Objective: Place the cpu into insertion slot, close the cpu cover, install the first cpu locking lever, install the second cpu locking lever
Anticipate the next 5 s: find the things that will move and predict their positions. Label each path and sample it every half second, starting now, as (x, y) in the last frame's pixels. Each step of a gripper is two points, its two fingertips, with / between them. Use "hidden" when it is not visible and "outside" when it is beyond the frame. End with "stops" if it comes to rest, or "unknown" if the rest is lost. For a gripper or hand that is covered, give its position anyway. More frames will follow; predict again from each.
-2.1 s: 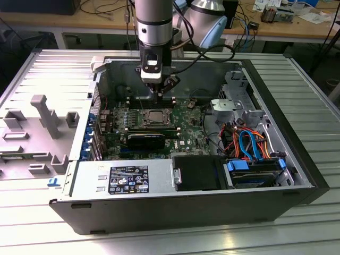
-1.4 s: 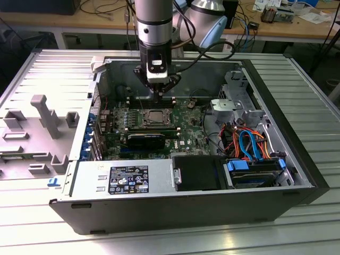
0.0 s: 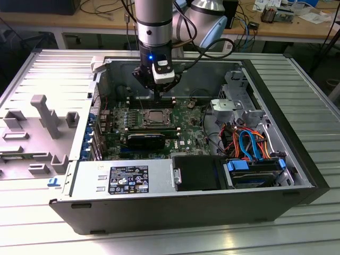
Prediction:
gripper: (158, 100)/(158, 100) (158, 100)/(158, 100) (158, 100)/(157, 100) (157, 100)/(157, 100) (157, 100)/(157, 100) (157, 100)/(157, 100) (157, 100)/(156, 100) (156, 100)/(156, 100) (154, 100)/(153, 100) (151, 100)/(151, 100) (150, 100)/(150, 100)

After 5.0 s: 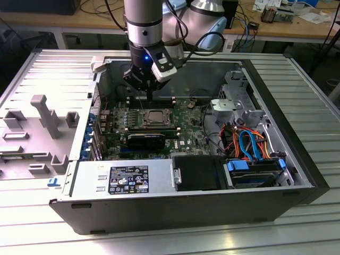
gripper: (150, 100)/(150, 100) (150, 100)/(150, 100) (150, 100)/(150, 100) (149, 100)/(149, 100) (146, 100)/(146, 100) (142, 100)/(142, 100) (139, 100)/(139, 100) (136, 100)/(136, 100) (135, 99)/(135, 99) (135, 98)/(135, 98) (135, 96)/(135, 96)

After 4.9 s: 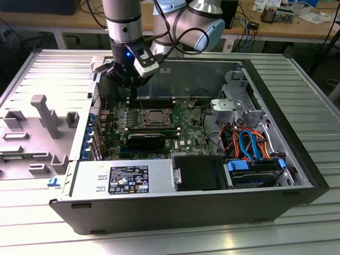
metal CPU locking lever: (140, 101) (141, 101) (141, 101) (141, 101) (142, 101) (143, 101) (144, 101) (147, 101) (149, 102) (151, 103) (152, 104)
gripper: (135, 97)/(134, 97) (135, 96)/(135, 96) (137, 96)/(137, 96) (137, 96)/(137, 96) (138, 96)/(138, 96) (139, 96)/(139, 96) (142, 96)/(142, 96) (144, 96)/(144, 96) stops

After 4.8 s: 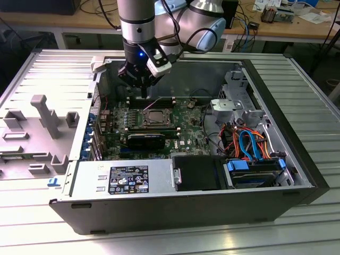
gripper: (144, 96)/(144, 96) (146, 97)/(146, 97) (151, 98)/(150, 98) (152, 99)/(152, 99) stops

